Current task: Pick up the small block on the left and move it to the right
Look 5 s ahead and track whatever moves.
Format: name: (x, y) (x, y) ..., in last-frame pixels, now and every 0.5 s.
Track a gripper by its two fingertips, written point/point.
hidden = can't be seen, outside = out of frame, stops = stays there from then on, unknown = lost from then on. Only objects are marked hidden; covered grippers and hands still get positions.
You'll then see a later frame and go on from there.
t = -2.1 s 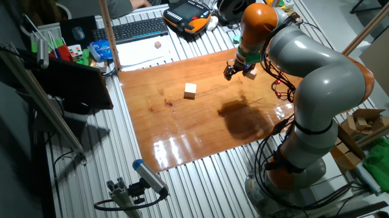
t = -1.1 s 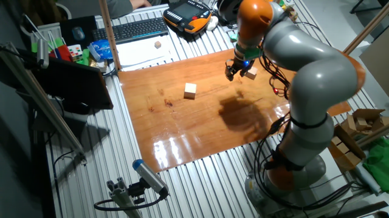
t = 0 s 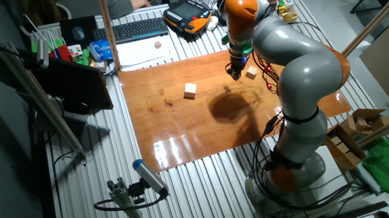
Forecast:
gripper: (235, 78)/(235, 78) (235, 78)/(235, 78) (235, 78)/(235, 78) (235, 78)/(235, 78) (235, 78)/(235, 78) (237, 73)/(238, 72) (238, 67)/(243, 63) (240, 67)/(246, 61) stops

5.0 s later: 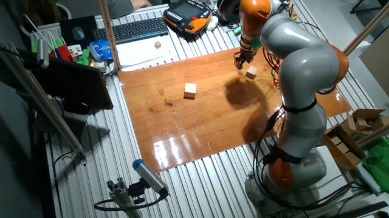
gripper: (239, 67)/(247, 62) (241, 66)/(248, 60) (242, 66)/(252, 57) (242, 68)/(252, 59) (245, 69)/(254, 61) (245, 71)/(254, 63) (245, 72)/(254, 64) (245, 73)/(254, 65) (245, 74)/(253, 67) (246, 72)/(252, 67) (245, 70)/(251, 65)

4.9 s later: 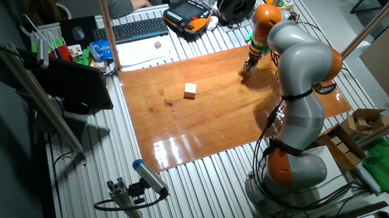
small wooden block: (250, 68) (247, 65) (243, 65) (241, 65) (240, 65) (239, 65) (235, 64) (226, 65) (219, 70) (210, 74) (204, 78)
gripper: (246, 71)/(251, 66) (242, 67)/(248, 62) (236, 65)/(244, 60) (234, 65)/(243, 61) (235, 65)/(242, 60) (235, 65)/(242, 60) (230, 64)/(237, 60) (221, 64)/(229, 61) (213, 68)/(222, 66) (204, 73)/(213, 71) (199, 77)/(208, 75)

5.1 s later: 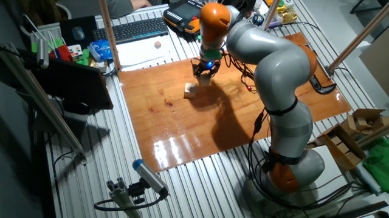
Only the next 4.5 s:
small wooden block: (204, 79) (203, 82) (202, 85) (202, 87) (203, 87) (201, 89) stops
gripper: (198, 77)/(208, 76) (197, 79)/(207, 79) (195, 85)/(205, 84) (196, 84)/(205, 84) (197, 85)/(207, 83) (195, 86)/(204, 85) (194, 87)/(203, 87) (193, 87)/(204, 87) (195, 86)/(205, 86) (203, 83)/(208, 82)

